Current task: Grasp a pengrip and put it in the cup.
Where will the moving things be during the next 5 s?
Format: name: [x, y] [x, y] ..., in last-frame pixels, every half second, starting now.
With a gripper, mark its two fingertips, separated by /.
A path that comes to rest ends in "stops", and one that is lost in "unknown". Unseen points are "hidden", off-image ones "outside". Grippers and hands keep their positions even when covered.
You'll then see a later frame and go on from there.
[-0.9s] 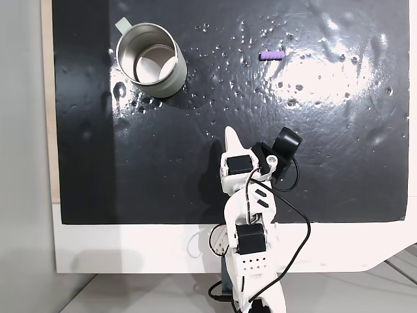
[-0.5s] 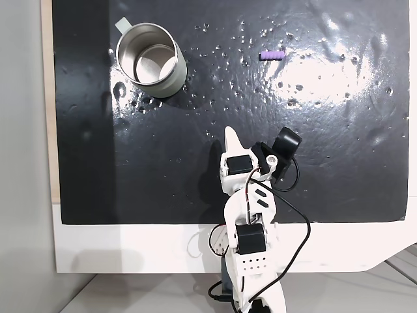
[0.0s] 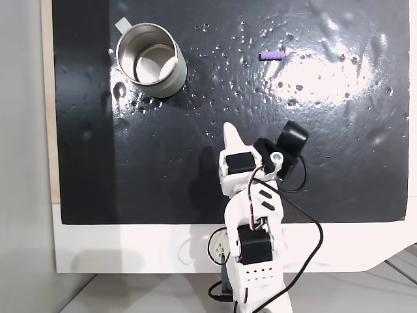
purple pengrip: [272, 56] [272, 56] [272, 56] hidden hidden hidden hidden hidden [271, 67] [232, 52] hidden
gripper: [234, 124]/[234, 124] [268, 78]/[268, 78] [280, 58]/[280, 58] [277, 53]/[279, 31] [268, 70]/[272, 37] [271, 74]/[275, 44] [274, 77]/[274, 71] [277, 71]/[277, 70] [284, 75]/[284, 74] [251, 52]/[251, 51] [181, 52]/[181, 50]

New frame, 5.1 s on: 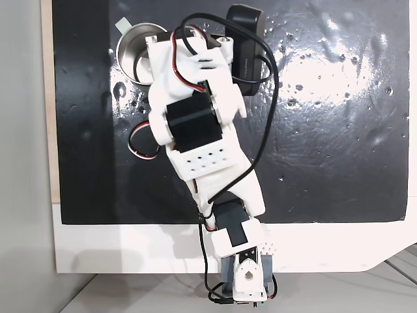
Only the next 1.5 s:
gripper: [172, 48]/[172, 47] [147, 35]/[146, 34] [134, 43]/[120, 3] [138, 46]/outside

